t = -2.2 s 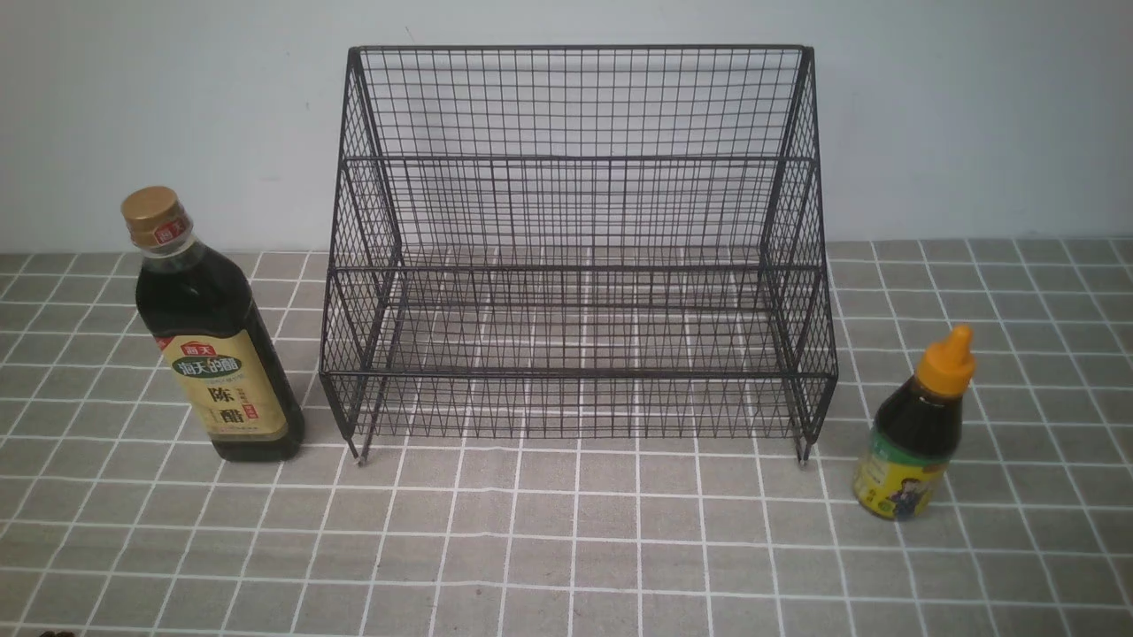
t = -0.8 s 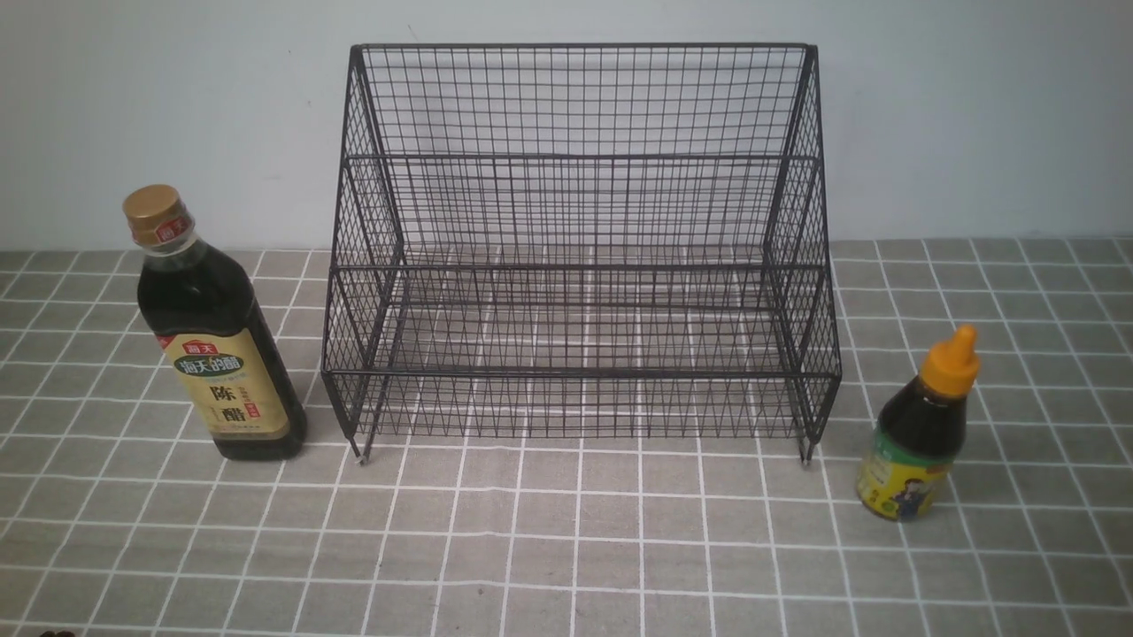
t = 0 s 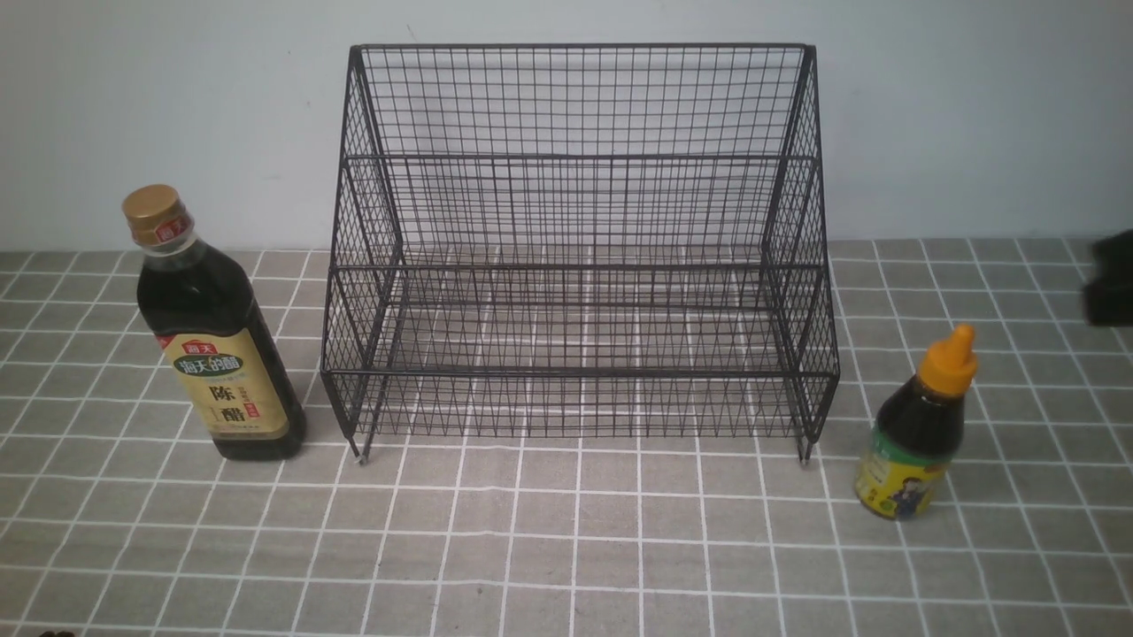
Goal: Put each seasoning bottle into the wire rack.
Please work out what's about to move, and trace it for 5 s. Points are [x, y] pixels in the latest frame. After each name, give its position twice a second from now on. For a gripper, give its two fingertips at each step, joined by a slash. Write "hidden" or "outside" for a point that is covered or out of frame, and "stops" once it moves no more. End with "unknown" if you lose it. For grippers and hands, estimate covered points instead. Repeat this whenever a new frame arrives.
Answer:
small sauce bottle with orange cap: [915, 432] [915, 432] [939, 402] [883, 373] [806, 345] [757, 330] stops
robot's left gripper: outside outside outside outside outside outside [41, 628]/[41, 628] outside outside/[34, 359] [91, 221]/[196, 219] [167, 206]/[214, 203]
robot's right gripper: [1114, 315]/[1118, 315] [937, 350]/[1006, 340] [923, 390]/[969, 382] [861, 162]/[912, 144] [755, 217]/[798, 201] [736, 301]/[775, 286] [775, 261]/[844, 238] outside outside stops

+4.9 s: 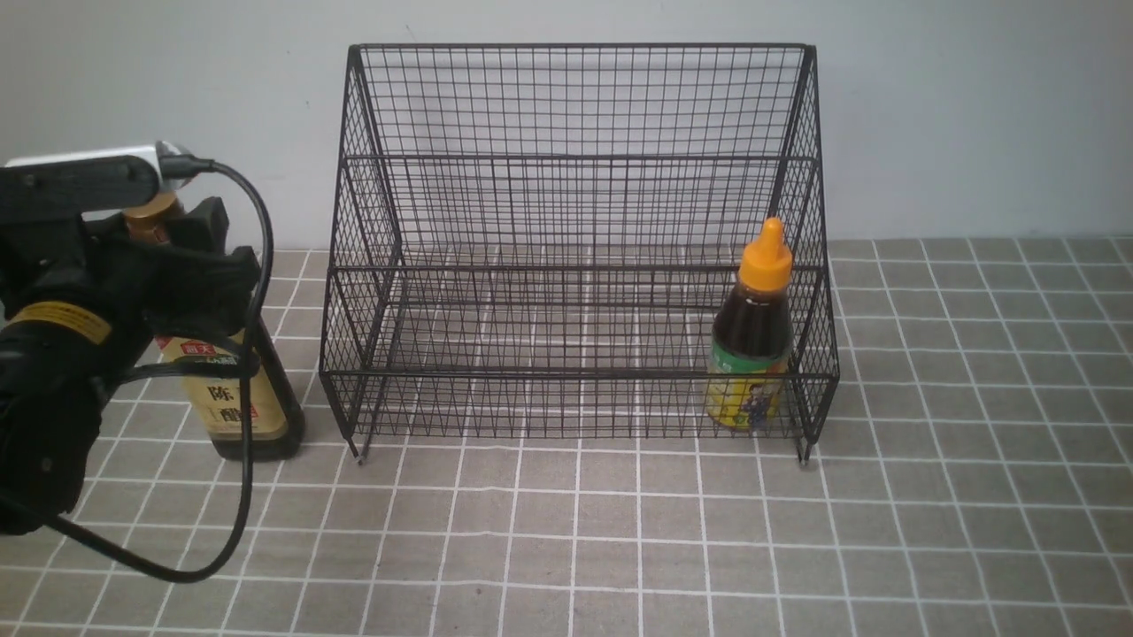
tall dark vinegar bottle with gold cap: [214, 333] [170, 234] [296, 83] [359, 154] [410, 211] [418, 213] stops
robot's left gripper: [149, 214]/[220, 207] [115, 85]/[171, 86] outside outside [397, 76]/[439, 77] [383, 74]/[456, 77] [379, 58]/[449, 63] [396, 67]/[437, 71] [400, 86]/[441, 95] [397, 77]/[438, 88] [374, 49]/[443, 70]

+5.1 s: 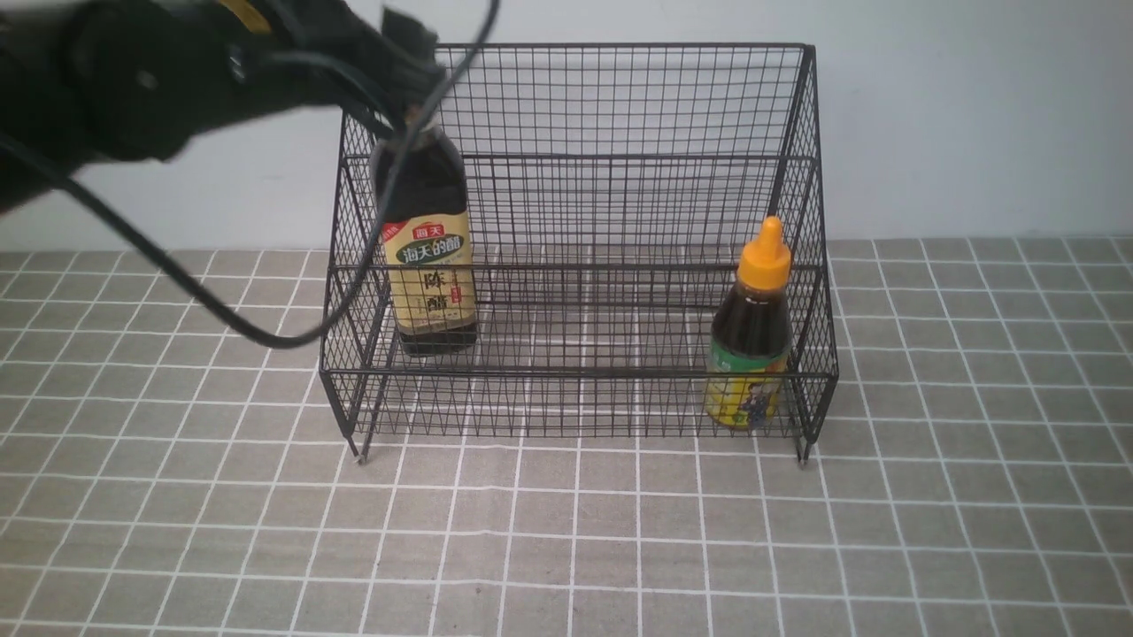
robot's left gripper: [362, 20]/[435, 42] [357, 106]/[366, 108] [407, 238]/[407, 238] [419, 246]/[419, 246] [394, 253]/[394, 253] [245, 227]/[245, 227] [118, 399]/[118, 399] [81, 411]/[81, 411] [1, 604]/[1, 604] outside outside

